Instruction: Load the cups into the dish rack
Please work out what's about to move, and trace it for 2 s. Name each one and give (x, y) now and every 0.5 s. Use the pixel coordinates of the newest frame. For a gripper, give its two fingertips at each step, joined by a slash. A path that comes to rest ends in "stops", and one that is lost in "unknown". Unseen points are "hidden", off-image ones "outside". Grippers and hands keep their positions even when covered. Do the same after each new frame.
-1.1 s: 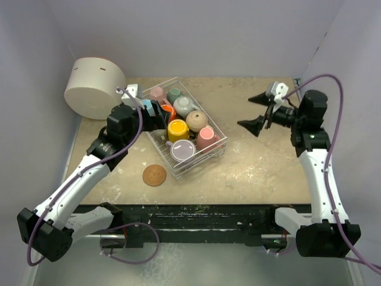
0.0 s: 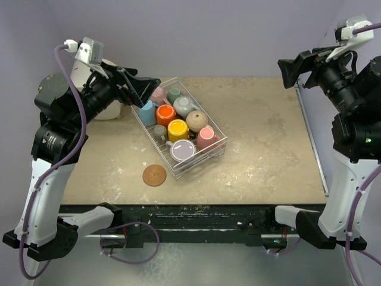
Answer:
robot's left gripper: (138, 69)/(159, 79) (138, 74)/(158, 85) (145, 80)/(162, 91) (146, 83)/(162, 95) (147, 83)/(162, 95)
robot's right gripper: (282, 59)/(314, 49) (287, 63)/(321, 54) (287, 68)/(321, 60) (285, 72)/(319, 63) (286, 72)/(320, 62)

